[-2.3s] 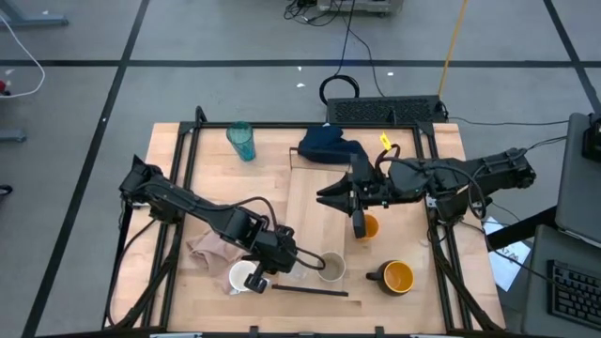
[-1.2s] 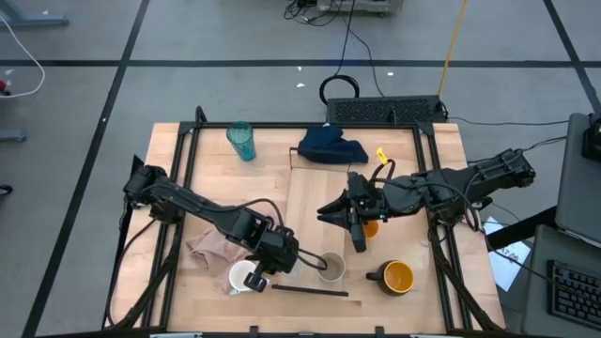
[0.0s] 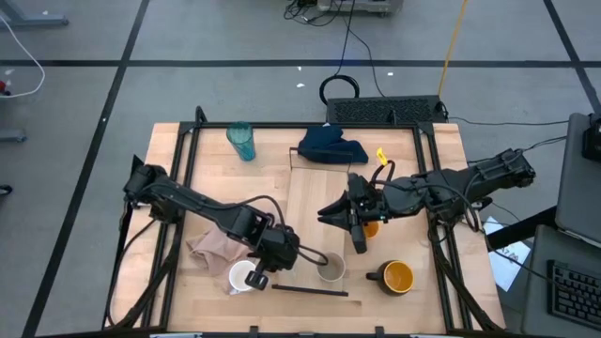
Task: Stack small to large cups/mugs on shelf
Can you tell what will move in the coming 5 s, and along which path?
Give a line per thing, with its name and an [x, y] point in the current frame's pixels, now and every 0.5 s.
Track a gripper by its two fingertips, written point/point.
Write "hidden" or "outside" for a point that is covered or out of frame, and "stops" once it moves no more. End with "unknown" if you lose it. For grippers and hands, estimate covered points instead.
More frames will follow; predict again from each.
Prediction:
robot's left gripper: [281, 269]/[280, 270] [277, 250]/[276, 252] [267, 242]/[267, 242] [259, 245]/[259, 245] [265, 252]/[265, 252] [268, 258]/[268, 258] [272, 260]/[271, 260] [276, 262]/[276, 262] [270, 260]/[270, 260] [273, 257]/[273, 257] [277, 256]/[277, 256]

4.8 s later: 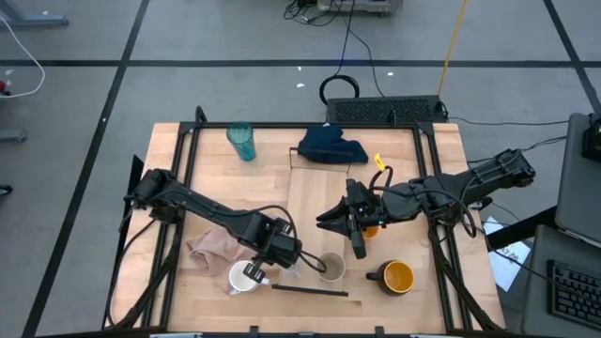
robot's left gripper: [275, 256]/[275, 256] [278, 258]/[278, 258] [276, 241]/[275, 242] [275, 215]/[275, 217] [259, 192]/[259, 194] [258, 180]/[260, 190] [257, 170]/[263, 182] [264, 170]/[269, 182] [263, 165]/[266, 179] stops
robot's right gripper: [317, 224]/[317, 220] [317, 224]/[317, 220] [317, 224]/[317, 220] [318, 225]/[318, 221] [321, 225]/[321, 220] [318, 210]/[318, 205] [319, 207]/[319, 203] [329, 203]/[330, 199] [344, 188]/[346, 185] [353, 205]/[356, 202] [355, 214]/[357, 211]

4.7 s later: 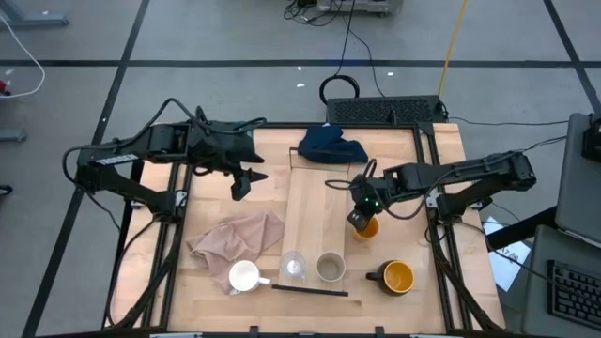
small orange cup: [365, 227] [365, 227] [365, 227] [365, 227] [365, 227] [365, 227] [366, 230] [366, 232] [365, 222] [356, 220] [345, 224]
robot's right gripper: [355, 213]/[357, 210] [354, 215]/[356, 212] [364, 213]/[366, 210] [365, 216]/[367, 209] [368, 218]/[371, 209] [369, 223]/[372, 214] [368, 221]/[369, 218] [370, 220]/[370, 220] [372, 209]/[372, 209] [365, 206]/[365, 206] [351, 210]/[351, 210]

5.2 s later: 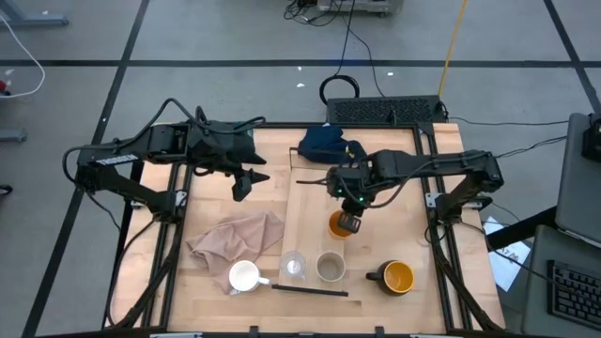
small orange cup: [341, 225] [337, 231] stops
robot's right gripper: [347, 213]/[347, 213] [343, 218]/[343, 218] stops

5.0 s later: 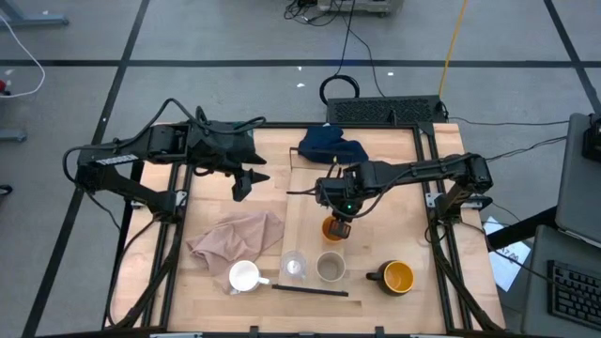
white mug: [246, 277] [246, 277] [246, 277] [246, 277] [246, 277] [246, 277] [246, 277] [246, 277] [246, 277] [247, 274] [250, 260]
robot's left gripper: [265, 163]/[269, 177] [265, 163]/[269, 177] [261, 165]/[264, 179] [242, 181]/[243, 196] [240, 221]/[239, 236] [246, 242]/[244, 257] [245, 249]/[244, 265] [246, 255]/[245, 269] [246, 255]/[246, 267] [247, 259]/[247, 260] [244, 245]/[244, 246]
robot's right gripper: [339, 217]/[339, 217] [338, 219]/[339, 217] [340, 211]/[341, 209] [341, 195]/[342, 192] [336, 196]/[337, 193] [333, 199]/[334, 197] [332, 208]/[333, 206] [332, 222]/[332, 219] stops

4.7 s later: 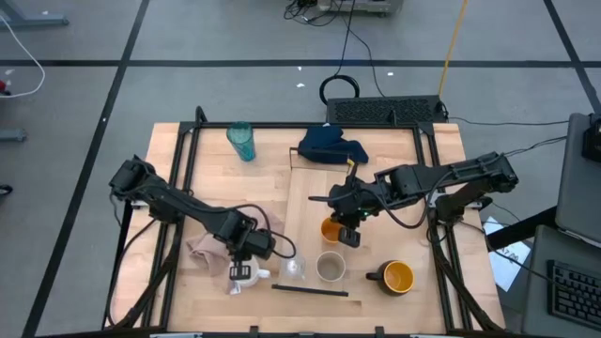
white mug: [247, 271] [253, 249] [263, 229] [278, 223] [289, 220] [293, 220] [294, 220] [293, 222] [294, 224] [296, 227] [298, 228]
robot's left gripper: [245, 255]/[245, 256] [243, 232]/[243, 232] [250, 218]/[251, 218] [270, 217]/[270, 217] [276, 212]/[276, 212] [285, 213]/[286, 213] [280, 212]/[281, 212] [278, 214]/[278, 214] [280, 217]/[280, 217] [284, 219]/[284, 219] [287, 221]/[287, 221]

